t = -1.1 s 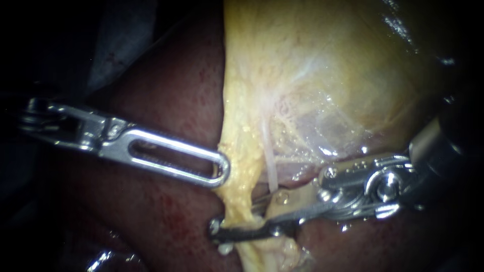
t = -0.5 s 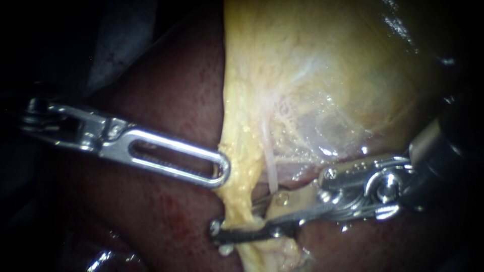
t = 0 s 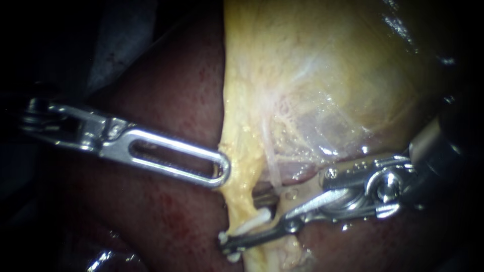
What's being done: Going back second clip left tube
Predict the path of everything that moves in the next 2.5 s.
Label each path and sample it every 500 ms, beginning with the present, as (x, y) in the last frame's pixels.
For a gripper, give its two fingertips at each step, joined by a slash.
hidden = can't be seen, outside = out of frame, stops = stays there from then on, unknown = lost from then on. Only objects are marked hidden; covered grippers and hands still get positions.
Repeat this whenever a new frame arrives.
white surgical clip: (245, 227) (241, 224) (242, 224) (246, 223) (249, 221) (253, 220)
left gripper: (229, 170)/(225, 172) (229, 170)/(225, 172) (229, 170)/(225, 172) (234, 168)/(229, 170) (242, 165)/(237, 167) (250, 162)/(244, 164)
right gripper: (222, 236)/(224, 250) (212, 216)/(210, 249) (238, 194)/(230, 240) (278, 173)/(271, 219) (311, 151)/(309, 197) (345, 129)/(347, 175)

